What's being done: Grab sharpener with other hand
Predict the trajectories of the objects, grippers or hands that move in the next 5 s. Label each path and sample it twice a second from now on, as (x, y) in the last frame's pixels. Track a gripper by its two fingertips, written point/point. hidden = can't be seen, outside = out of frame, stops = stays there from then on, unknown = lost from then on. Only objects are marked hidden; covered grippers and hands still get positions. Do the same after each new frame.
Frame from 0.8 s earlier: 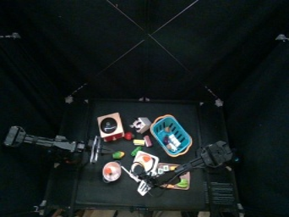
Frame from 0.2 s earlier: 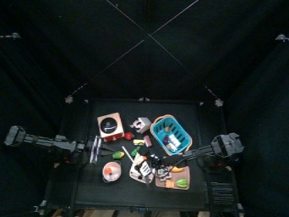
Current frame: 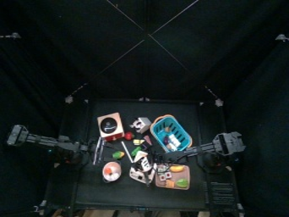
white knife sharpener with black handle: (130, 156) (130, 141) (132, 134) (133, 131) stops
robot's left gripper: (116, 149)/(113, 160) (121, 154)/(118, 167) (124, 152)/(123, 162) (125, 146)/(128, 153) (127, 148)/(130, 153) (127, 148)/(130, 153) (128, 147)/(131, 151) (129, 146)/(132, 148) stops
robot's right gripper: (134, 168)/(137, 165) (132, 156)/(133, 155) (132, 145)/(132, 146) (133, 140)/(133, 141) stops

